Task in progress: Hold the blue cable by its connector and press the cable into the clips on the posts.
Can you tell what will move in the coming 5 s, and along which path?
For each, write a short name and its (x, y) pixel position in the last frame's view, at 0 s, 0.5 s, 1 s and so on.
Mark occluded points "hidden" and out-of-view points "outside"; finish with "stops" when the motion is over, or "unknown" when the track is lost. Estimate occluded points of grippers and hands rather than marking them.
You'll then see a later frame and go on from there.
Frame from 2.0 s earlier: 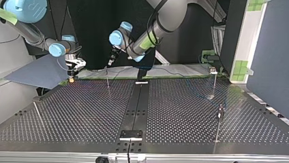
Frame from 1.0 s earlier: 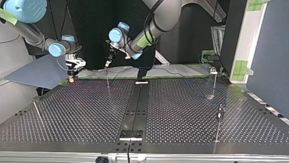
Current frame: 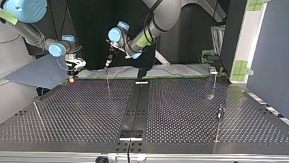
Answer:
robot's left gripper: (109, 64) (108, 63) (109, 63) (110, 63) (110, 63) (111, 62) (104, 58) (105, 61) (113, 60) (114, 57) (118, 54)

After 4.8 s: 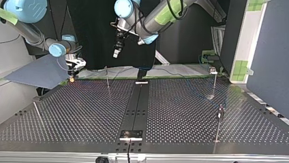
robot's left gripper: (116, 55) (121, 55) (129, 56) (137, 55) (145, 46) (153, 36) (156, 32) stops

